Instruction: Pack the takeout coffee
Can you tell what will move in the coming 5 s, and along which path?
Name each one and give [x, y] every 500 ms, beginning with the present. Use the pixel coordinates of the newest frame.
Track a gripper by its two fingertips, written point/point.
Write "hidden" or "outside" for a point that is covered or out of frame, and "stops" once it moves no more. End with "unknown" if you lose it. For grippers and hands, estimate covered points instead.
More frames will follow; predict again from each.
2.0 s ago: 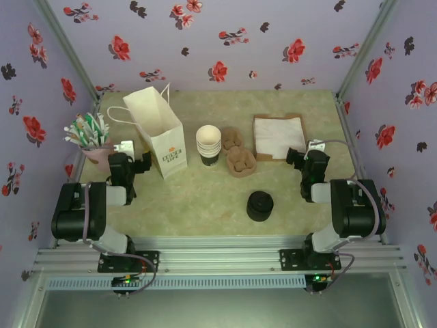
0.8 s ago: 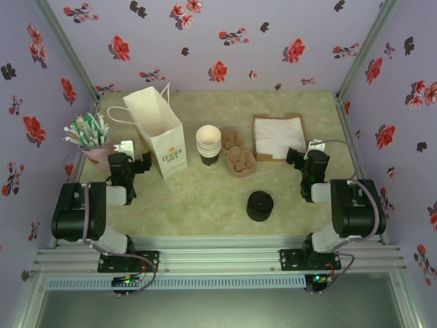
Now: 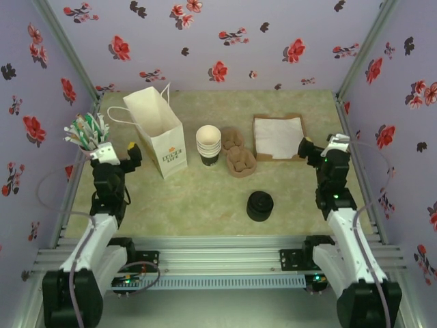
green paper cup: [209, 140] [209, 140] [209, 140] [209, 140] [209, 140] [209, 139] [208, 139] [209, 139] [210, 134] [216, 148] [223, 186]
robot's left gripper: [105, 150]/[131, 143] [106, 153]/[127, 143] [137, 168]/[152, 158] [172, 175]/[184, 170] [181, 171]/[191, 168] [184, 164]/[194, 160] [184, 163]/[195, 159] [184, 161]/[195, 157] [181, 159]/[193, 154] [164, 158]/[184, 153] [167, 171]/[186, 167]
robot's right gripper: [309, 139]/[334, 147] [312, 145]/[335, 159] [270, 137]/[286, 144] [227, 128]/[239, 128] [216, 128]/[224, 128] [218, 132]/[223, 132] [219, 133]/[220, 133] [220, 134]/[220, 134] [222, 126]/[223, 126] [230, 138]/[231, 138] [236, 181]/[237, 181]

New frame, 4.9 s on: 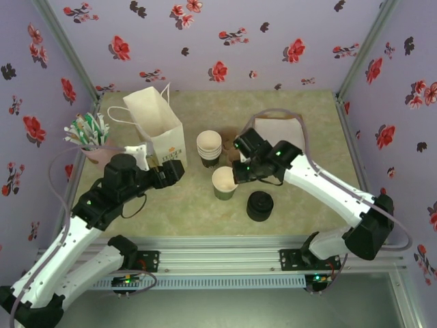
green paper cup: [225, 183] [216, 194] [213, 198] stops
robot's left gripper: [164, 168]/[183, 164] [174, 176]/[193, 173] [175, 177]/[194, 175] [182, 179]/[201, 178] [199, 185]/[220, 188] [202, 182]/[224, 188] stops
robot's right gripper: [237, 175]/[238, 175] [227, 186]/[228, 186] [222, 190]/[227, 189] [228, 187]/[247, 184] [253, 192]/[279, 193] [257, 197]/[282, 200] [252, 197]/[274, 199] [253, 197]/[272, 199] stops

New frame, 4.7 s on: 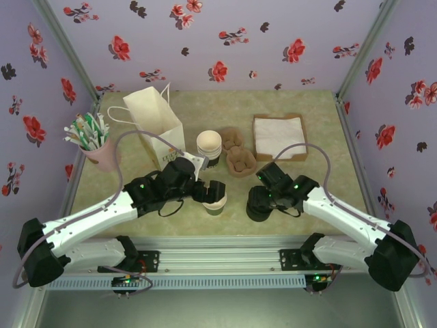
black cup lid: [261, 201] [263, 197] [261, 193] [241, 192] [220, 195] [214, 197] stops
robot's left gripper: [202, 181]/[224, 187] [200, 181]/[222, 186] [185, 174]/[205, 180] [169, 179]/[191, 182] [162, 185]/[183, 183] [162, 186]/[182, 184] [162, 187]/[182, 185] [161, 188]/[182, 186] [161, 188]/[182, 186] [161, 188]/[182, 186] [168, 192]/[185, 190]
robot's right gripper: [254, 198]/[271, 200] [256, 198]/[274, 200] [256, 188]/[273, 190] [232, 189]/[249, 188] [212, 194]/[230, 189] [207, 196]/[225, 190] stops

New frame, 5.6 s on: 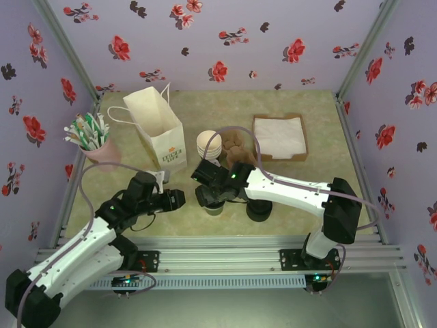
robot's left gripper: [179, 197]/[185, 196] [187, 203]/[191, 202] [192, 201]/[195, 201] [190, 203]/[193, 202] [189, 203]/[192, 202] [188, 201]/[192, 201] [187, 200]/[192, 200] [187, 198]/[191, 197] [189, 194]/[194, 193] [200, 194]/[203, 193] [203, 193]/[203, 192]
robot's right gripper: [204, 196]/[221, 190] [205, 198]/[222, 192] [205, 198]/[223, 192] [205, 199]/[223, 193] [205, 199]/[222, 193] [204, 199]/[222, 193] [203, 200]/[223, 193] [201, 199]/[223, 191] [212, 195]/[231, 191] [237, 194]/[237, 194] [229, 194]/[229, 194]

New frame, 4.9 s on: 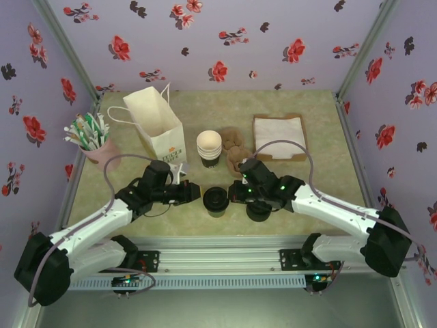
white paper bag: [157, 131] [157, 131] [157, 131] [157, 131] [157, 131] [157, 131] [157, 131] [157, 131] [157, 131] [156, 133] [152, 139]
robot's left gripper: [202, 193]/[203, 193] [203, 194]/[203, 194] [204, 194]/[204, 194] [204, 194]/[204, 194] [195, 184]/[202, 181] [148, 143]/[175, 142] [126, 129]/[145, 121] [130, 131]/[141, 124] [135, 131]/[144, 126] [142, 129]/[142, 129] [141, 138]/[141, 138]
robot's right gripper: [230, 194]/[230, 194] [227, 194]/[228, 194] [227, 193]/[227, 193] [227, 193]/[227, 193] [231, 187]/[238, 188] [220, 169]/[241, 168] [221, 172]/[245, 170] [225, 177]/[249, 174] [227, 179]/[251, 177] stops

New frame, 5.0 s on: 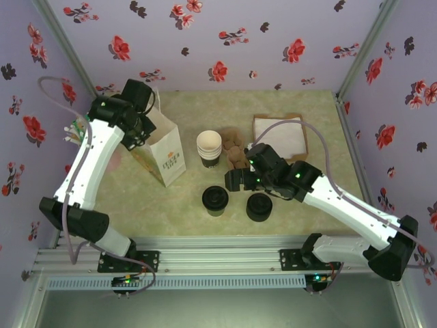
white paper bag: [152, 139] [161, 152] [168, 158] [169, 160] stops
robot's left gripper: [141, 137]/[141, 137] [154, 151]/[154, 151] [164, 155]/[164, 155] [166, 160]/[166, 160] [159, 165]/[170, 158] [129, 157]/[157, 148] [132, 145]/[163, 145] [136, 151]/[166, 151] stops
robot's right gripper: [230, 180]/[254, 177] [231, 180]/[255, 178] [232, 182]/[256, 180] [232, 182]/[256, 179] [229, 182]/[254, 180] [236, 160]/[263, 159] [239, 150]/[256, 147] [232, 147]/[245, 145] [231, 147]/[241, 145] stops

